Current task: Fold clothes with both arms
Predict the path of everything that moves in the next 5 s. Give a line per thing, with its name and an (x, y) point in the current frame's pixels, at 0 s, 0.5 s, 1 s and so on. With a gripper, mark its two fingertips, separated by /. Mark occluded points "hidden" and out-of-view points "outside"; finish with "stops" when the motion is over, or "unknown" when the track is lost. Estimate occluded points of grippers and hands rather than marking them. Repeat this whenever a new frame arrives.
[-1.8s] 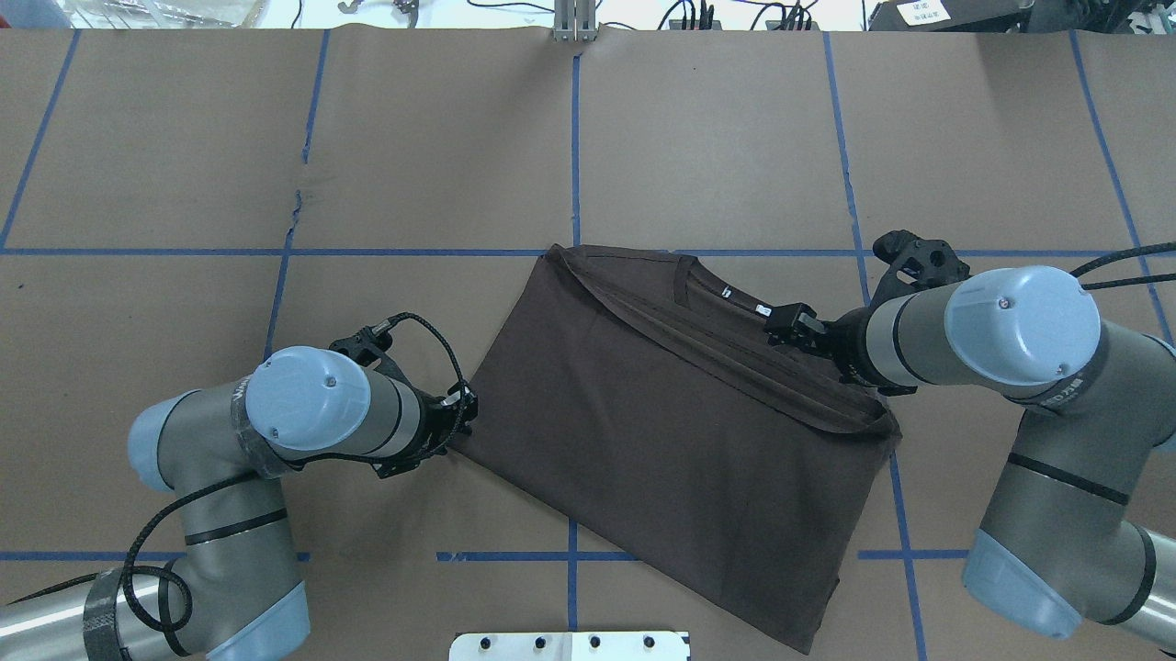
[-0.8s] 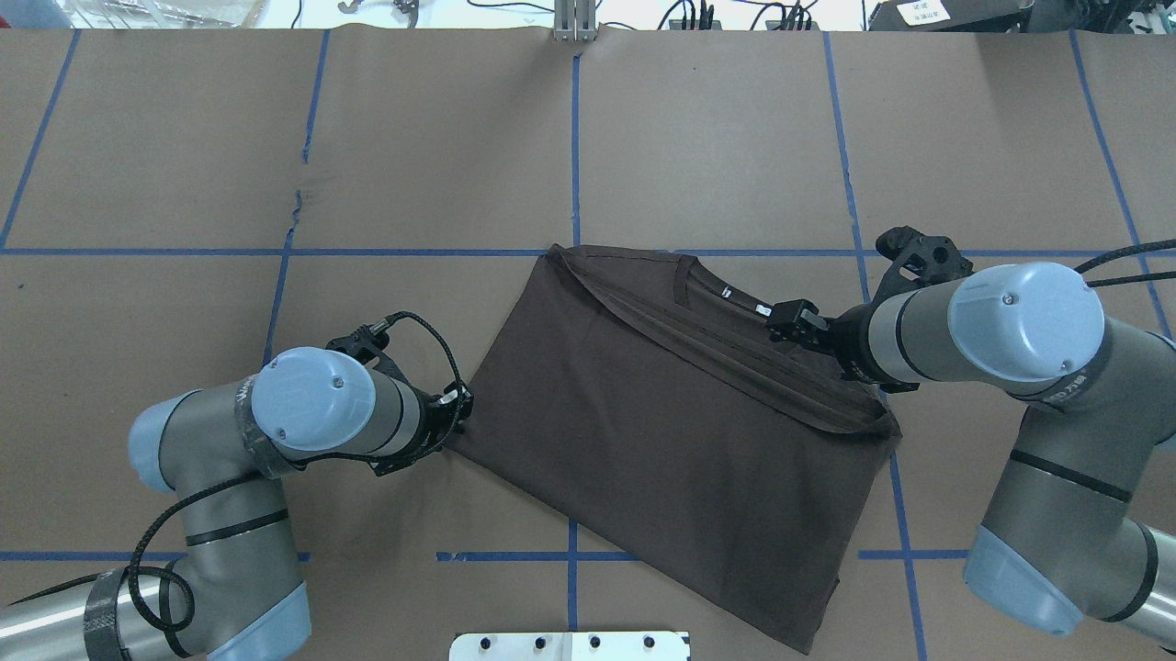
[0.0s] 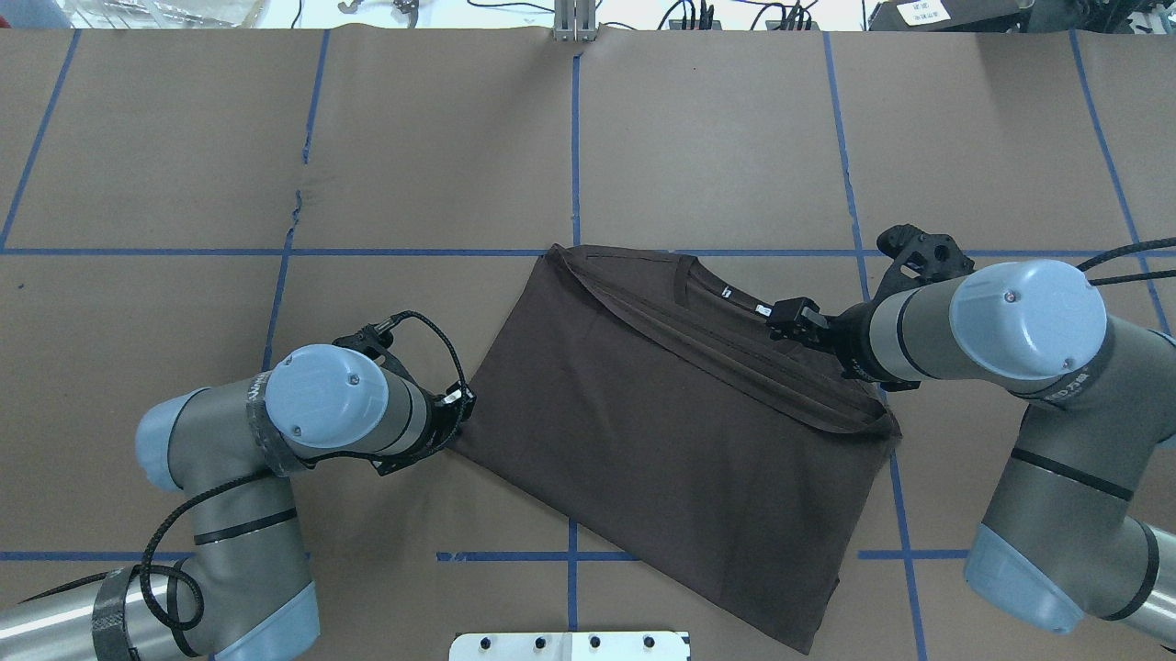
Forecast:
dark brown T-shirt: (682, 430) (682, 430) (682, 430) (679, 430) (656, 421) (608, 391) (580, 349) (553, 307) (544, 294) stops
robot's left gripper: (441, 442)/(457, 429) (438, 444)/(457, 428) (436, 445)/(456, 429) (448, 437)/(449, 436) (427, 405)/(428, 404) (401, 274)/(402, 273) (436, 132)/(437, 131) (446, 104)/(454, 100) (421, 126)/(442, 115) (418, 131)/(440, 120) (413, 138)/(435, 127)
robot's right gripper: (778, 333)/(843, 368) (779, 333)/(844, 368) (779, 333)/(844, 368) (778, 334)/(843, 369) (778, 334)/(843, 369) (777, 333)/(842, 368) (750, 325)/(816, 361) (655, 327)/(720, 359) (600, 379)/(669, 393) (604, 411)/(673, 403) (597, 421)/(664, 407)

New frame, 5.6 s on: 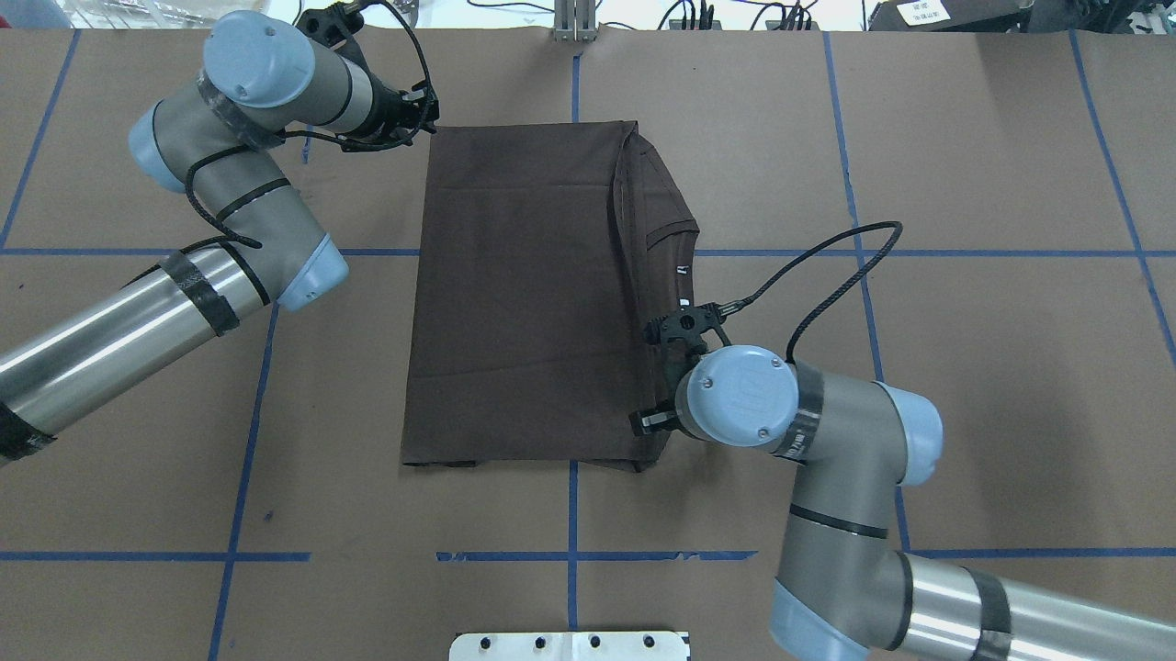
dark brown T-shirt: (544, 294) (544, 294) (544, 294) (544, 294) (544, 294) (544, 294) (546, 296) (552, 305) (558, 312) stops
robot's left gripper: (411, 140)/(432, 128) (414, 137)/(436, 126) (412, 136)/(434, 125) (411, 137)/(433, 125) (412, 137)/(434, 125) (412, 137)/(435, 125) (413, 139)/(435, 126) (421, 252)/(442, 235) (425, 433)/(447, 411) (413, 493)/(438, 469) (416, 500)/(437, 480)
robot's right gripper: (660, 421)/(725, 402) (692, 425)/(761, 409) (636, 431)/(701, 453) (624, 438)/(672, 466) (626, 433)/(669, 460) (645, 441)/(654, 447) (641, 435)/(644, 437) (650, 437)/(653, 440) (657, 449)/(660, 451) stops

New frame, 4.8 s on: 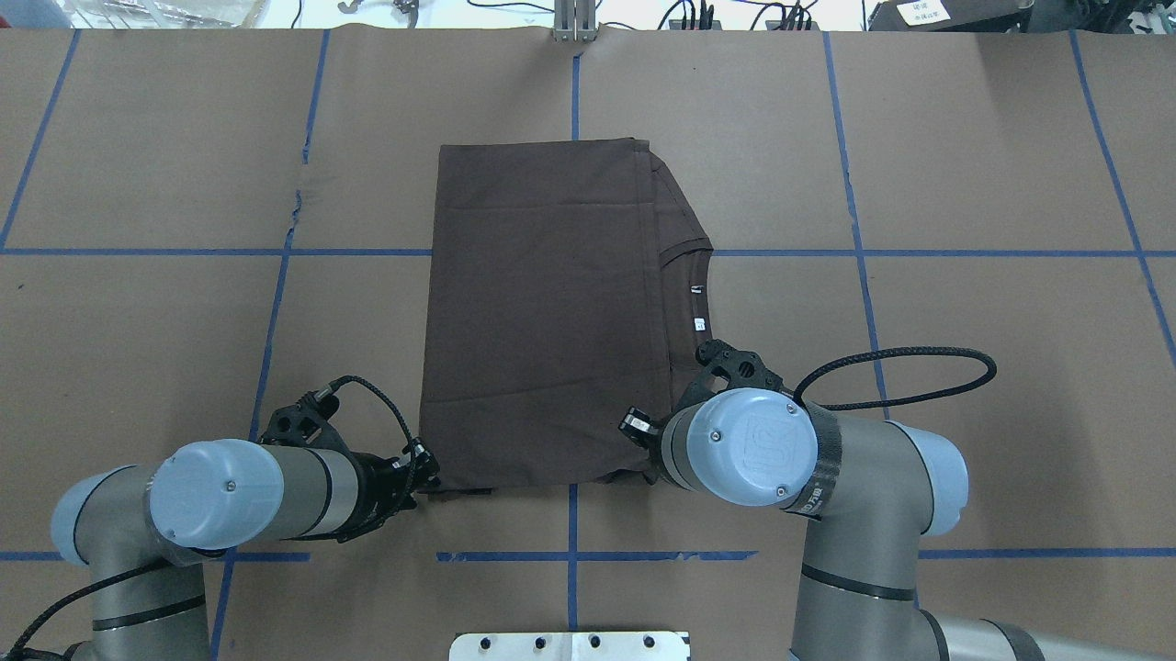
dark brown T-shirt: (560, 314) (560, 314) (560, 314) (560, 314) (560, 314) (560, 314) (560, 314) (561, 314) (565, 322) (590, 372) (595, 316)
robot's left gripper: (413, 500)/(438, 477) (418, 497)/(433, 483) (429, 490)/(430, 490) (423, 493)/(426, 489) (414, 503)/(436, 483) (415, 504)/(436, 485) (425, 499)/(434, 490) (437, 488)/(438, 487) (443, 483)/(444, 482) (455, 474)/(456, 473) (471, 347)/(472, 346)
robot's right gripper: (659, 451)/(662, 453) (659, 451)/(662, 453) (659, 451)/(662, 453) (658, 451)/(662, 453) (659, 450)/(663, 452) (659, 450)/(663, 452) (659, 450)/(663, 452) (659, 451)/(662, 453) (664, 482)/(668, 484) (689, 484)/(693, 487) (687, 375)/(691, 377)

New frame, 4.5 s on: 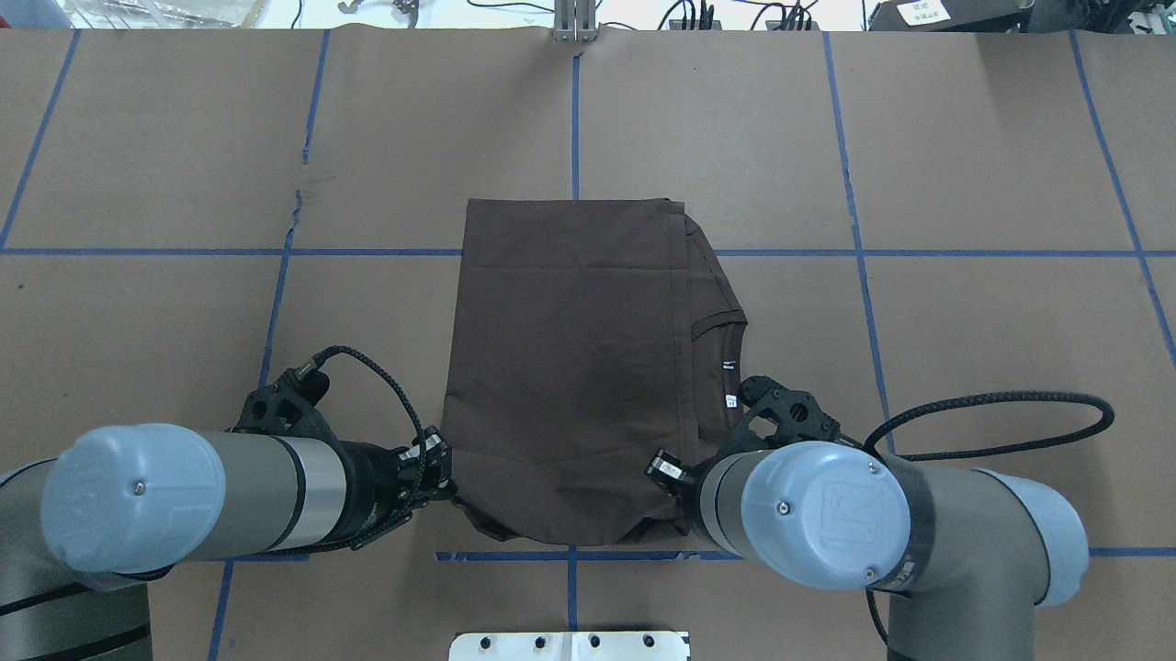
dark brown T-shirt: (590, 373) (595, 316) (594, 306) (591, 295) stops
robot's left gripper: (455, 473)/(456, 472) (471, 346)/(472, 346) (478, 273)/(479, 273) (470, 190)/(474, 187) (391, 169)/(440, 130) (294, 173)/(358, 150) (55, 120)/(125, 130) outside outside outside outside
robot's right gripper: (689, 484)/(693, 487) (687, 374)/(691, 377) (677, 298)/(681, 300) (649, 195)/(666, 207) (674, 106)/(726, 140) (825, 117)/(889, 140) (1031, 76)/(1101, 88) outside outside outside outside

